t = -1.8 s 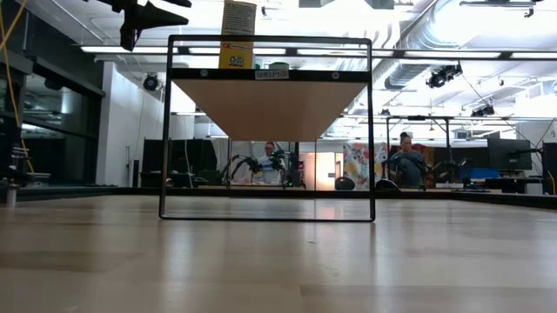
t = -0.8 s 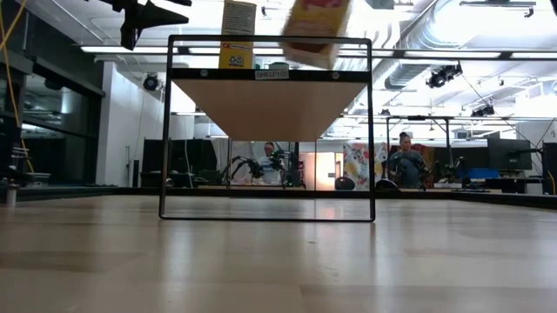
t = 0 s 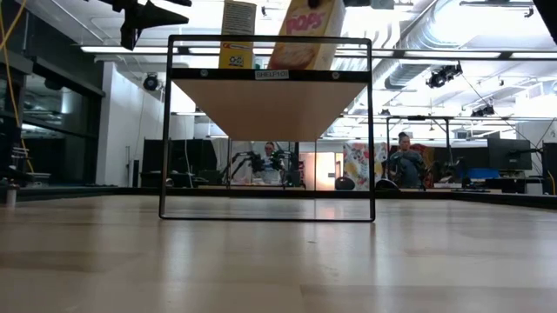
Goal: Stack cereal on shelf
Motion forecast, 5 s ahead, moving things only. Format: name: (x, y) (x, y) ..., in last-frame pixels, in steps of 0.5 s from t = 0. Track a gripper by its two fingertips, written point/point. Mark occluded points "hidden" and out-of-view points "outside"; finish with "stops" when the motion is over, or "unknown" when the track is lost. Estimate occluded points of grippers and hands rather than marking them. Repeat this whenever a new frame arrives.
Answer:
yellow Pops cereal box: (306, 35) (300, 47) (299, 48) (299, 48) (299, 48) (299, 48) (289, 45) (279, 43) stops
robot's right gripper: (313, 9)/(324, 25) (306, 6)/(323, 27) outside/(311, 15) (332, 28)/(335, 31) (321, 59)/(321, 59) (317, 69)/(317, 69) (320, 58)/(320, 58) (308, 56)/(308, 56) (303, 61)/(303, 61) (293, 61)/(293, 61) (330, 28)/(330, 28)

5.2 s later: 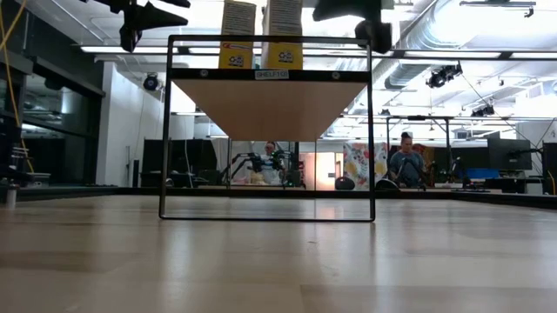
robot's right gripper: (313, 21)/(313, 21) (286, 26)/(286, 26) (362, 14)/(362, 14) outside outside outside outside outside outside outside outside

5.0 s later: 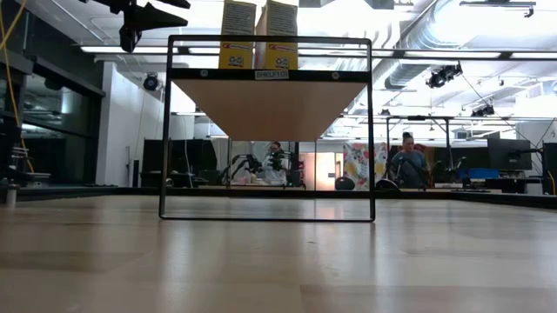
blue cereal box: hidden (386, 2) (333, 40) (321, 55) (309, 64) (297, 68) (296, 69) (296, 69) (296, 69) (294, 69) (289, 70)
robot's right gripper: outside outside (329, 30)/(336, 41) (309, 56)/(319, 64) (304, 57)/(315, 66) (294, 49)/(309, 63) (307, 18)/(317, 32) (348, 63)/(349, 64) (320, 94)/(320, 94) (310, 92)/(310, 92) (308, 83)/(308, 83)

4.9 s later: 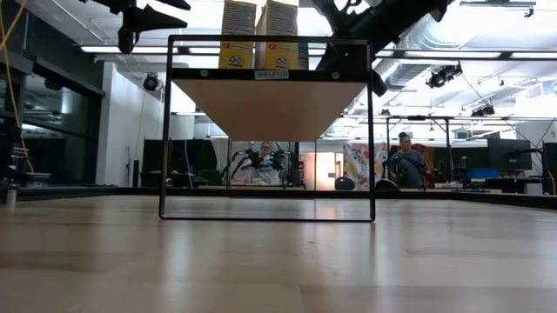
robot's left gripper: (187, 25)/(190, 11) (187, 24)/(190, 10) outside outside (134, 3)/(134, 3) (142, 45)/(142, 45) (143, 51)/(143, 51) (143, 51)/(143, 51) (141, 70)/(141, 70) stops
robot's right gripper: (308, 85)/(308, 85) (304, 77)/(304, 77) (319, 29)/(319, 29) (320, 14)/(320, 14) (320, 13)/(320, 13) (322, 16)/(322, 16) (351, 14)/(351, 14) (411, 35)/(411, 35) (432, 49)/(432, 49) (432, 75)/(432, 75) (433, 83)/(433, 83)

